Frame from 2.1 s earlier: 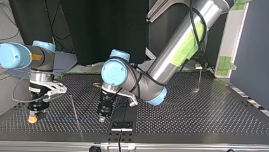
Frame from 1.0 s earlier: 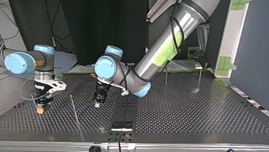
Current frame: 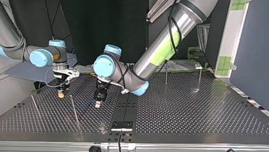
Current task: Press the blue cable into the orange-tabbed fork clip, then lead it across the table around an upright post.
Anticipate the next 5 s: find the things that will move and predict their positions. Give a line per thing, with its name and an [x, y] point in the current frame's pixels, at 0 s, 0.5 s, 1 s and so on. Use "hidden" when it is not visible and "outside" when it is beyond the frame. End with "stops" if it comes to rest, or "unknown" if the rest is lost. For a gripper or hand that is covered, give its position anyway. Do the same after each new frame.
robot's left gripper: [98, 105] [101, 105] [102, 104] [101, 104] [102, 104] [101, 104] [101, 104] [102, 103] [102, 103] [103, 104] [108, 103]
robot's right gripper: [63, 94] [67, 88] [67, 84] [65, 79] [67, 74] [66, 68] [67, 63] [68, 62] stops

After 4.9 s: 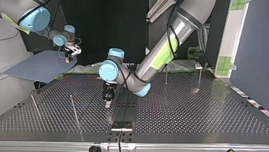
robot's left gripper: [107, 104] [109, 100] [108, 102] [101, 96] [106, 87] [90, 94] [86, 91] [83, 87] [81, 86] [81, 85] [87, 86]

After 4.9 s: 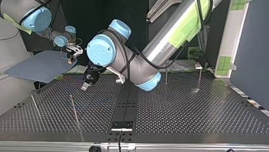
robot's left gripper: [86, 85] [93, 88] [99, 91] [101, 92] [100, 91] [100, 91] [102, 90] [104, 90] [106, 87] [112, 83] [115, 76]

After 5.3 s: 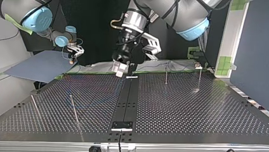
robot's left gripper: [117, 73] [121, 66] [126, 57] [134, 49] [140, 39] [144, 32] [146, 30] [146, 35] stops

